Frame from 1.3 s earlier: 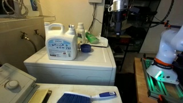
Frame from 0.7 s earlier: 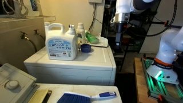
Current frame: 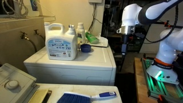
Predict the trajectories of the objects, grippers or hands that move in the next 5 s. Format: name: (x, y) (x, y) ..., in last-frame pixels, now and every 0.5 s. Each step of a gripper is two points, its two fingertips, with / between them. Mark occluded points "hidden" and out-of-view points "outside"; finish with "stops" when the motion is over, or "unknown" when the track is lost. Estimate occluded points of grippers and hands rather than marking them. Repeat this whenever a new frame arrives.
blue plastic measuring cup: (86, 48) (86, 48) (86, 48) (86, 48) (86, 48) (86, 48) (85, 48) (88, 48) (91, 47) (93, 44) (94, 42)
gripper: (125, 55)/(123, 58) (119, 47)/(117, 51) (108, 38)/(105, 43) (99, 41)/(96, 44) (95, 42)/(91, 45) (93, 44)/(88, 47) (91, 47)/(88, 49) (90, 47)/(90, 47) (94, 42)/(93, 42) (94, 41)/(94, 41) (94, 35)/(94, 36)

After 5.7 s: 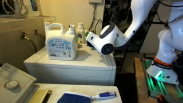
blue plastic measuring cup: (92, 41) (91, 42) (93, 43) (95, 45) (96, 46) (96, 44) (94, 43) (93, 44) (91, 46) (91, 47) (90, 48)
gripper: (91, 36)/(91, 37) (89, 36)/(89, 36) (91, 39)/(91, 39) (92, 41)/(93, 43) (91, 42)/(93, 47) (92, 41)/(92, 42) (92, 40)/(92, 40) (92, 39)/(92, 40) (91, 41)/(91, 42) (91, 42)/(91, 43) (91, 43)/(91, 45)

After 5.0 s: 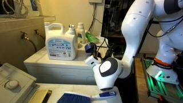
blue plastic measuring cup: (90, 48) (83, 50) (82, 50) (83, 50) hidden hidden (83, 50) stops
gripper: (91, 43)/(91, 45) (91, 43)/(92, 48) (92, 42)/(92, 51) (89, 42)/(89, 51) (89, 43)/(88, 53) (91, 41)/(89, 51) (92, 41)/(89, 51) (90, 42)/(87, 52) (91, 43)/(86, 52) (91, 44)/(86, 51) (90, 45)/(85, 51)

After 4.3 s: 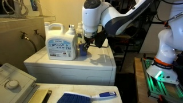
blue plastic measuring cup: (83, 50) (83, 50) (82, 50) (82, 49) (84, 48) (86, 47) (86, 45) hidden (90, 46) stops
gripper: (91, 43)/(86, 51) (91, 45)/(85, 51) (89, 47)/(83, 51) (87, 46)/(82, 49) (85, 48)/(83, 49) (85, 51)/(85, 51) (87, 53)/(86, 53) (87, 50)/(84, 53) (90, 44)/(84, 50) (89, 44)/(82, 49) (89, 43)/(84, 48)

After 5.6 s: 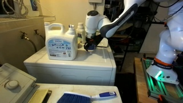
blue plastic measuring cup: (90, 46) (89, 48) (86, 47) (83, 46) (83, 47) (83, 47) (85, 43) (89, 45) (87, 46) (84, 47) (83, 47)
gripper: (90, 47)/(87, 50) (85, 49)/(84, 49) (82, 48)/(81, 48) (79, 46)/(79, 46) (79, 45)/(79, 45) (79, 45)/(79, 45) (82, 38)/(82, 38) (88, 41)/(87, 41) (86, 42)/(86, 42) (83, 43)/(83, 42) (84, 47)/(83, 42)

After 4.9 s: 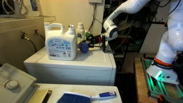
gripper: (83, 46)/(82, 42) (87, 47)/(84, 40) (89, 44)/(84, 38) (91, 44)/(86, 39) (92, 45)/(89, 40) (95, 45)/(95, 43) (94, 45)/(95, 44) (90, 46)/(93, 45) (84, 48)/(88, 48) (82, 50)/(85, 50) (83, 47)/(83, 47)

